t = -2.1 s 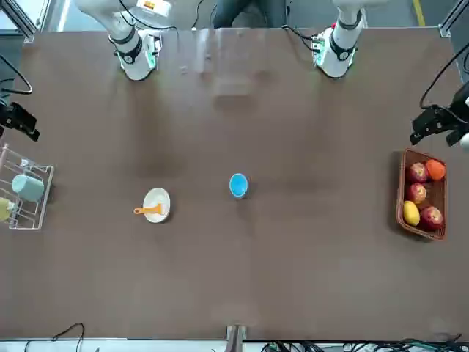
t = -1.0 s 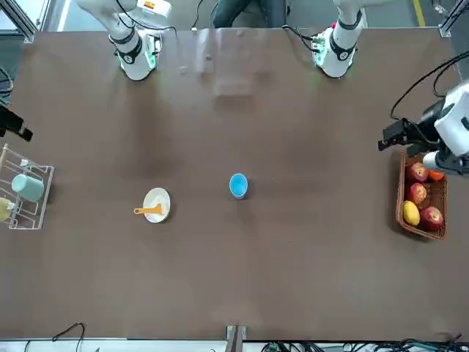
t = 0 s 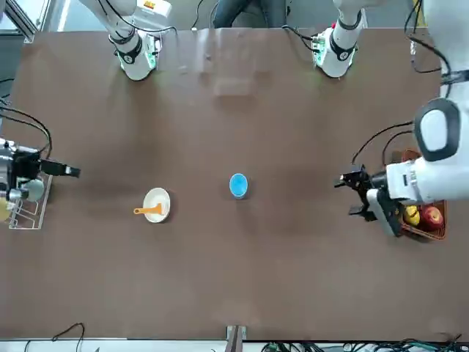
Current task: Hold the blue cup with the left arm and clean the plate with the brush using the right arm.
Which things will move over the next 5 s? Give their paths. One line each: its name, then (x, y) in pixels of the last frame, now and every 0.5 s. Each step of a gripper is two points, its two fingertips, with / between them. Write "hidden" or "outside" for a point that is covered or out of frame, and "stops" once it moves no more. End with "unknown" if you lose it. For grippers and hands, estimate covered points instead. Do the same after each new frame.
left gripper: (80, 173)/(72, 172) (102, 188)/(99, 181) (119, 194)/(117, 202) (123, 199)/(120, 210) (126, 200)/(122, 211) (131, 205)/(126, 215) (139, 205)/(133, 215) (143, 203)/(136, 212) (146, 197)/(139, 206) (145, 195)/(139, 204) (143, 200)/(137, 209)
right gripper: (335, 185)/(350, 213) (310, 193)/(317, 226) (294, 191)/(295, 221) (280, 185)/(281, 215) (266, 178)/(266, 207) (261, 181)/(261, 209) (256, 181)/(257, 210) (249, 177)/(250, 205) (245, 174)/(246, 202) (243, 174)/(243, 202) (241, 175)/(241, 201)

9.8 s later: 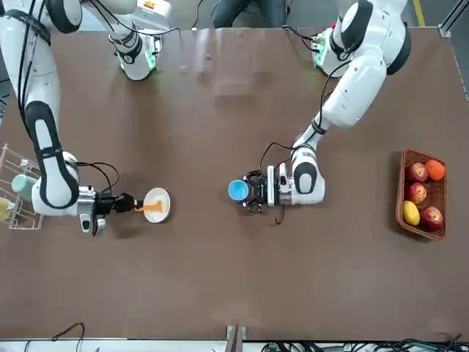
orange brush: (152, 207) (147, 205) (146, 199) (156, 188) (183, 178) (210, 170) (221, 166) (222, 165) (225, 165) (227, 169) (230, 173)
left gripper: (143, 203)/(139, 208) (138, 201)/(135, 206) (136, 195)/(133, 200) (144, 183)/(141, 187) (173, 168)/(170, 173) (202, 158)/(198, 161) (215, 153)/(211, 157) (217, 151)/(214, 156) (221, 151)/(219, 155) (224, 156)/(221, 159) (228, 160)/(225, 163)

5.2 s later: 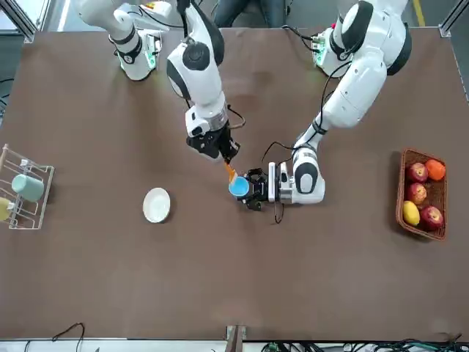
orange brush: (232, 174) (232, 176) (235, 178) (236, 182) (238, 184) (238, 186) (239, 187) (239, 189) (239, 189) stops
left gripper: (229, 161)/(226, 164) (231, 164)/(228, 166) (234, 167)/(231, 170) (236, 171)/(233, 174) (238, 174)/(235, 177) (239, 177)/(236, 179) (239, 179)/(236, 181) (240, 181)/(237, 183) stops

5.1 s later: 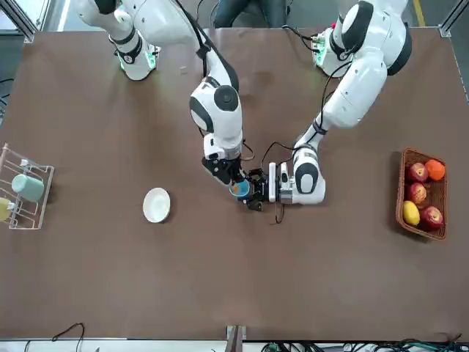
orange brush: (235, 188) (239, 185) (241, 186) (239, 188) (237, 190) (235, 187) (227, 185) (195, 194) (163, 204) (138, 212) (134, 214)
left gripper: (237, 182)/(234, 184) (241, 178)/(238, 180) (243, 180)/(240, 182) (241, 184)/(238, 186) (239, 186)/(236, 187) (236, 182)/(233, 183) (225, 178)/(222, 181) (191, 190)/(188, 194) (157, 202)/(154, 207) (130, 212)/(127, 217) (126, 214)/(123, 219)

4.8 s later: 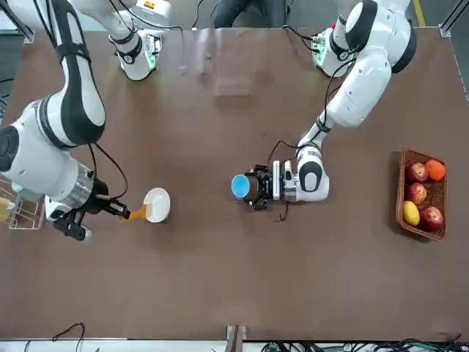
orange brush: (138, 213) (136, 214) (145, 213) (144, 210) (147, 208) (149, 206) (149, 208) (149, 212) (149, 213) (153, 213) (155, 211)
left gripper: (130, 213)/(127, 219) (128, 214)/(125, 219) (138, 213)/(135, 218) (137, 210)/(134, 216) (141, 208)/(138, 214) (143, 206)/(140, 211) (142, 207)/(139, 213) (142, 210)/(138, 216) (143, 211)/(139, 216) (145, 212)/(140, 217) (148, 212)/(138, 216)
right gripper: (244, 174)/(244, 201) (247, 175)/(247, 202) (249, 176)/(249, 203) (256, 177)/(256, 204) (281, 185)/(282, 213) (318, 190)/(319, 217) (340, 186)/(341, 215) (361, 181)/(364, 213) (378, 185)/(392, 218) (387, 185)/(412, 210) (390, 187)/(419, 197)

